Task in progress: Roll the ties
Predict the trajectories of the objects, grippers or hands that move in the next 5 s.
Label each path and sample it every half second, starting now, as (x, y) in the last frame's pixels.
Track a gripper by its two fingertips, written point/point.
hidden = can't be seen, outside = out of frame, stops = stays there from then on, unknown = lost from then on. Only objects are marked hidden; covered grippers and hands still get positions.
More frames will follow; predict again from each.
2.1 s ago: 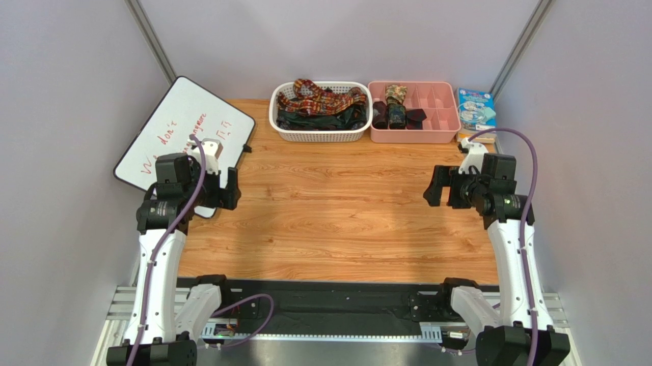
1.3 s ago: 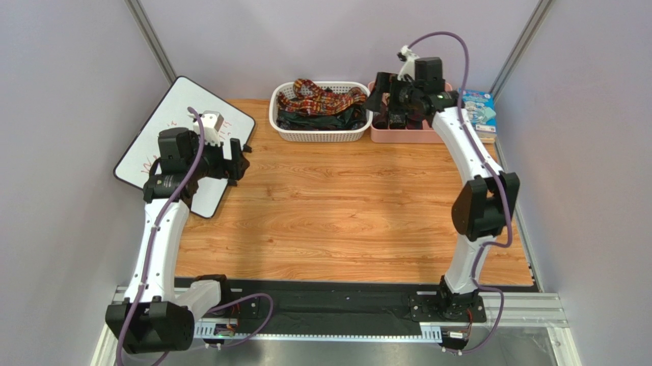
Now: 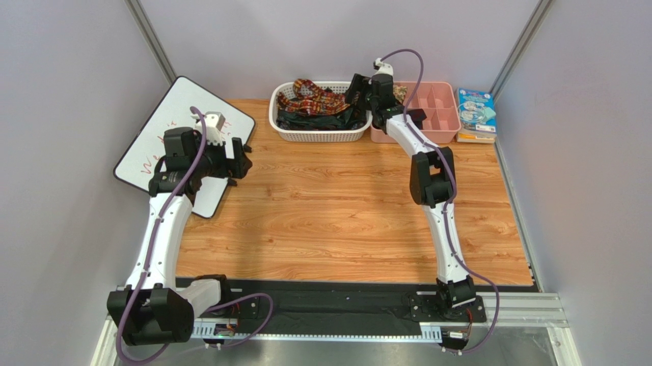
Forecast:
red plaid tie: (321, 102) (321, 102) (321, 102) (327, 88) (339, 94) (353, 135) (376, 127) (314, 204) (305, 215) stops
robot's left gripper: (224, 160)/(250, 163) (224, 160)/(250, 163) (223, 161)/(249, 163) (221, 159)/(248, 161) (218, 155)/(246, 158) (227, 159)/(253, 171) (226, 163)/(252, 174) (234, 171)/(256, 186) (288, 147)/(297, 163) (300, 158)/(304, 175) (306, 163)/(307, 180)
robot's right gripper: (349, 94)/(369, 99) (350, 91)/(365, 95) (356, 95)/(356, 95) (343, 64)/(343, 64) (339, 25)/(339, 25) (379, 99)/(379, 99) (352, 117)/(352, 117) (355, 187)/(363, 168) (355, 162)/(367, 160) (369, 157)/(381, 157) (379, 156)/(391, 157)

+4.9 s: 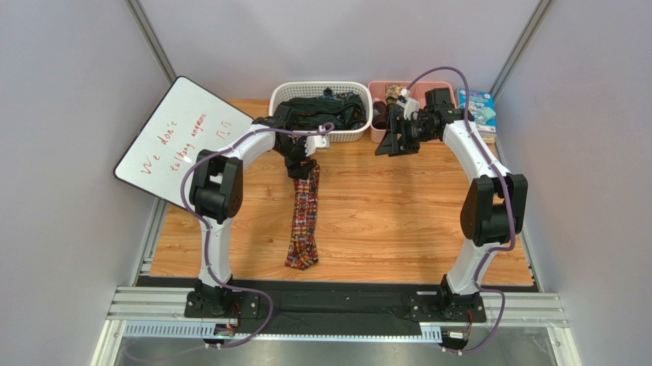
red plaid tie: (305, 215) (305, 215) (308, 172) (302, 143) (290, 131) (283, 122) (328, 164) (355, 235) (350, 239) (352, 228) (358, 225)
robot's left gripper: (306, 162)/(308, 179) (307, 171)/(307, 172) (302, 104)/(302, 104) (266, 21)/(266, 21) (266, 8)/(266, 8) outside (212, 90)/(212, 90) (225, 208)/(225, 208) (233, 217)/(233, 217) (236, 196)/(254, 216) (298, 212)/(299, 241)
robot's right gripper: (377, 154)/(389, 155) (383, 158)/(395, 159) (393, 154)/(408, 150) (380, 163)/(400, 141) (324, 215)/(332, 186) (300, 191)/(303, 183) (387, 161)/(387, 161) (424, 247)/(424, 247) (407, 240)/(407, 237) (426, 227)/(432, 208) (411, 239)/(421, 213)

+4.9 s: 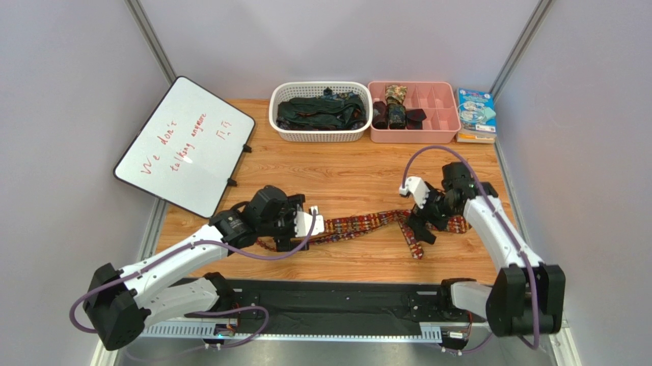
red plaid tie: (358, 225) (358, 225) (358, 224) (357, 232) (356, 242) (365, 222) (367, 220) (368, 220) (366, 224) (357, 235) (356, 234)
robot's left gripper: (297, 209)/(300, 238) (305, 224)/(298, 252) (306, 228)/(304, 239) (295, 233)/(295, 233) (295, 237)/(295, 237) (290, 231)/(290, 239) (323, 193)/(323, 216) (373, 201)/(371, 223) (369, 213)/(368, 217) (342, 225)/(342, 225) (372, 206)/(368, 232)
robot's right gripper: (416, 238)/(426, 214) (397, 239)/(401, 213) (394, 220)/(394, 220) (392, 239)/(392, 239) (395, 255)/(395, 254) (423, 216)/(429, 204) (456, 221)/(469, 206) (459, 243)/(471, 222) (465, 232)/(465, 232) (458, 233)/(458, 233) (449, 233)/(449, 233)

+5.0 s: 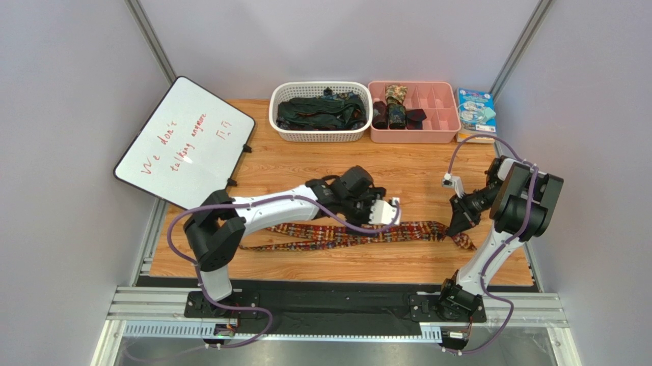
red plaid tie: (356, 234) (355, 237) (344, 245) (338, 247) (346, 245) (350, 243) (354, 235) stops
robot's left gripper: (372, 206)/(368, 232) (401, 223)/(398, 236) (392, 245)/(392, 245) (378, 245)/(378, 245) (379, 241)/(379, 241) (369, 224)/(374, 222) (294, 186)/(301, 198) (278, 233)/(274, 262) (282, 234)/(281, 237) (266, 206)/(267, 222) (249, 241)/(248, 250)
robot's right gripper: (449, 233)/(449, 233) (447, 239)/(447, 239) (453, 224)/(458, 216) (424, 241)/(428, 215) (395, 246)/(396, 226) (397, 238)/(398, 230) (407, 224)/(408, 222) (427, 229)/(427, 228) (421, 218)/(421, 215) (390, 227)/(391, 211) (363, 239)/(364, 232)

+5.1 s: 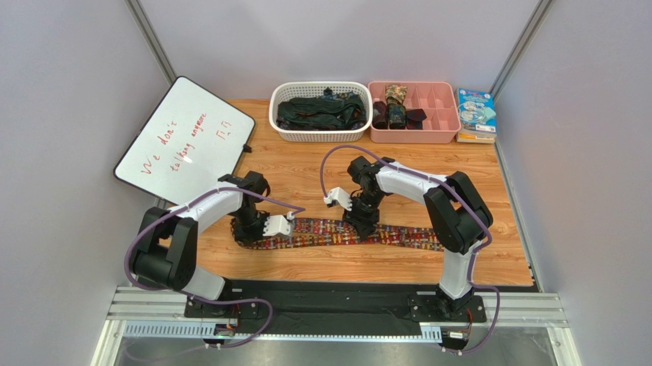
red plaid tie: (356, 233) (361, 232) (361, 232) (361, 231) (361, 234) (365, 237) (367, 237) (368, 234) (369, 233) (373, 231) (380, 226)
robot's left gripper: (248, 245)/(248, 245) (262, 215)/(262, 215) (263, 195)/(266, 214) (257, 183)/(266, 207) (262, 194)/(265, 219) (277, 204)/(270, 230) (293, 212)/(286, 227) (289, 218)/(287, 225) (284, 209)/(281, 229) (268, 217)/(265, 231) (275, 220)/(272, 233)
robot's right gripper: (363, 239)/(363, 232) (369, 243)/(369, 230) (372, 242)/(372, 218) (354, 246)/(354, 221) (350, 233)/(350, 233) (356, 241)/(358, 224) (362, 247)/(367, 224) (369, 236)/(371, 220) (384, 237)/(384, 214) (402, 246)/(402, 229) (414, 233)/(414, 216)

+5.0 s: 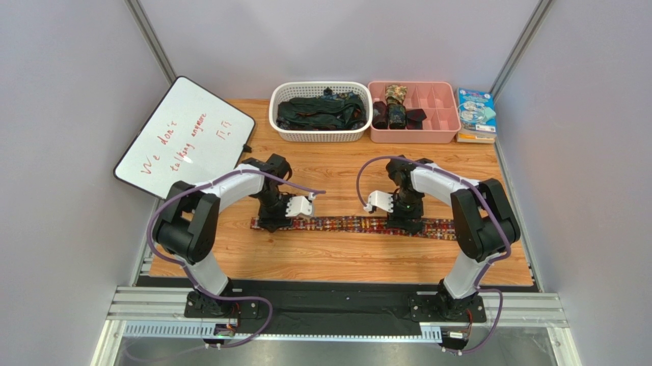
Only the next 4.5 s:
robot's left gripper: (275, 219)/(273, 232) (262, 173)/(269, 203) (258, 201)/(261, 220) (265, 207)/(266, 223) (267, 212)/(268, 219) (262, 212)/(262, 216) (270, 213)/(270, 224) (266, 216)/(266, 216) (264, 213)/(264, 213) (259, 207)/(261, 217)
robot's right gripper: (414, 233)/(414, 216) (379, 196)/(387, 170) (345, 216)/(353, 202) (347, 226)/(355, 213) (350, 231)/(356, 217) (352, 232)/(357, 217) (352, 233)/(357, 217) (353, 234)/(357, 218) (355, 235)/(358, 218) (348, 226)/(353, 213)

